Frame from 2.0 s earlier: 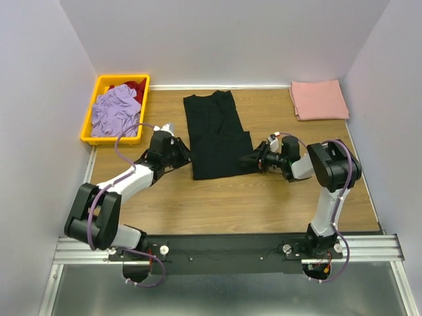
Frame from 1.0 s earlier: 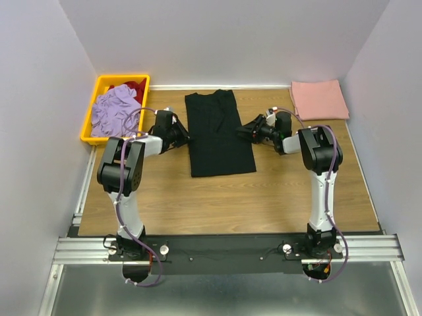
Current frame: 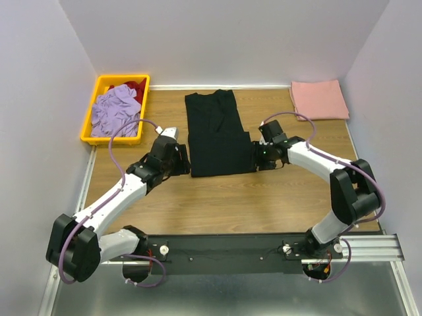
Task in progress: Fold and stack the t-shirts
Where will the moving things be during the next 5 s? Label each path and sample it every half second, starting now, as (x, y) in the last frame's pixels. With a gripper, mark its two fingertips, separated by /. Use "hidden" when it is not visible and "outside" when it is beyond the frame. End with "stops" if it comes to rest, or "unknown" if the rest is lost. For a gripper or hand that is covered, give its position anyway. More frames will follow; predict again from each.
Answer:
black t-shirt: (218, 135) (218, 135) (218, 135) (218, 135) (218, 135) (219, 135) (219, 135) (222, 154) (224, 182) (221, 177) (219, 165)
robot's left gripper: (176, 166)/(190, 165) (180, 172)/(193, 172) (182, 175)/(195, 175) (188, 176)/(200, 176) (189, 174)/(198, 174) (190, 175)/(198, 175) (196, 174)/(196, 174) (192, 191)/(192, 191) (199, 234)/(199, 234) (196, 175)/(196, 175) (188, 148)/(188, 148)
robot's right gripper: (250, 168)/(259, 168) (250, 169)/(259, 169) (250, 170)/(255, 170) (250, 171)/(250, 171) (250, 171)/(250, 171) (250, 171)/(250, 171) (250, 171)/(250, 171) (251, 189)/(251, 189) (264, 219)/(264, 219) (249, 170)/(249, 170) (244, 137)/(244, 137)

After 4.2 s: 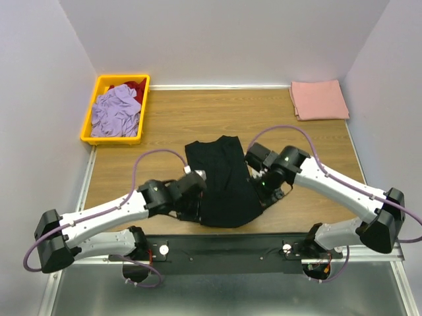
black t-shirt: (223, 184) (220, 173) (218, 162) (216, 154) (216, 154) (216, 152) (215, 146) (215, 143) stops
robot's left gripper: (202, 222)/(202, 222) (190, 165)/(190, 165) (190, 145)/(190, 145) (186, 142)/(191, 142) (198, 151)/(200, 151) (205, 144)/(205, 144) (198, 131)/(198, 131) (199, 127)/(200, 127) (193, 128)/(194, 128) (195, 127)/(195, 126) (202, 159)/(202, 159)
robot's right gripper: (262, 210)/(262, 210) (248, 150)/(248, 150) (243, 140)/(243, 140) (242, 136)/(246, 136) (235, 140)/(238, 140) (226, 139)/(228, 139) (232, 125)/(235, 125) (224, 124)/(227, 125) (230, 121)/(232, 124) (231, 114)/(233, 118) (235, 154)/(236, 159)

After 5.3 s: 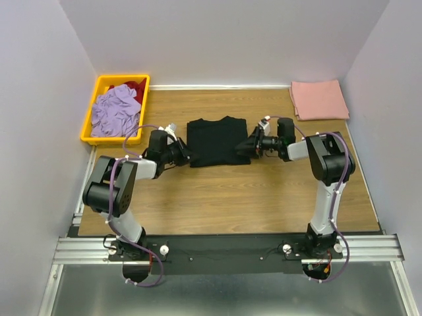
robot's left gripper: (199, 156)/(199, 156) (199, 160)/(199, 160) (199, 145)/(199, 145) (202, 138)/(202, 138) (196, 121)/(196, 121) (196, 124)/(197, 124) (183, 113)/(185, 112) (230, 128)/(237, 131) (252, 152)/(258, 158) (250, 159)/(255, 164) (253, 160)/(253, 160)
robot's right gripper: (235, 148)/(237, 153) (203, 150)/(205, 155) (210, 139)/(212, 144) (225, 133)/(227, 139) (230, 119)/(232, 124) (237, 117)/(238, 122) (247, 113)/(252, 119) (275, 133)/(291, 141) (286, 161)/(304, 171) (285, 163)/(303, 172) (281, 162)/(299, 171)

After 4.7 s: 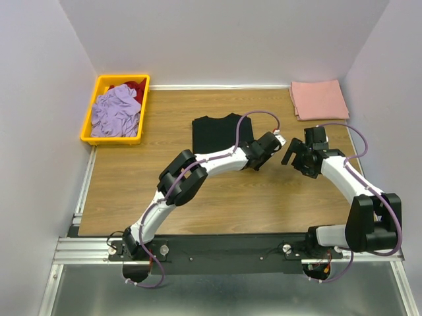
black t-shirt: (224, 140) (221, 138) (218, 137) (218, 137) (220, 138) (228, 137) (252, 127) (281, 112) (301, 102) (311, 100) (318, 100)
robot's left gripper: (252, 159)/(255, 162) (250, 161)/(250, 161) (241, 159)/(241, 159) (241, 157)/(241, 157) (244, 156)/(244, 156) (233, 152)/(239, 156) (177, 124)/(197, 129) (163, 126)/(182, 128) (165, 130)/(183, 133) stops
robot's right gripper: (284, 163)/(303, 172) (276, 162)/(292, 172) (260, 153)/(271, 166) (251, 144)/(257, 158) (238, 142)/(242, 148) (244, 146)/(244, 146) (276, 120)/(276, 120) (303, 97)/(303, 97) (319, 81)/(319, 81) (329, 89)/(329, 89) (341, 92)/(341, 92)

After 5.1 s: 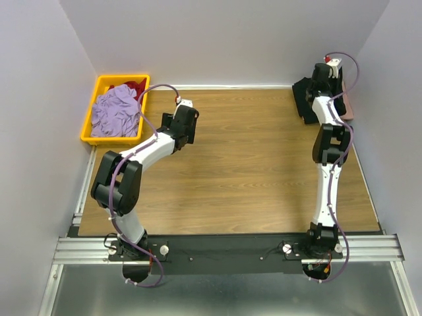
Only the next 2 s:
robot's left gripper: (167, 133)/(184, 136) (168, 133)/(186, 136) (163, 120)/(182, 121) (123, 133)/(146, 128) (119, 156)/(140, 151)
robot's right gripper: (341, 92)/(341, 92) (342, 90)/(358, 94) (345, 64)/(369, 76) (343, 117)/(367, 129) (331, 141)/(354, 150)

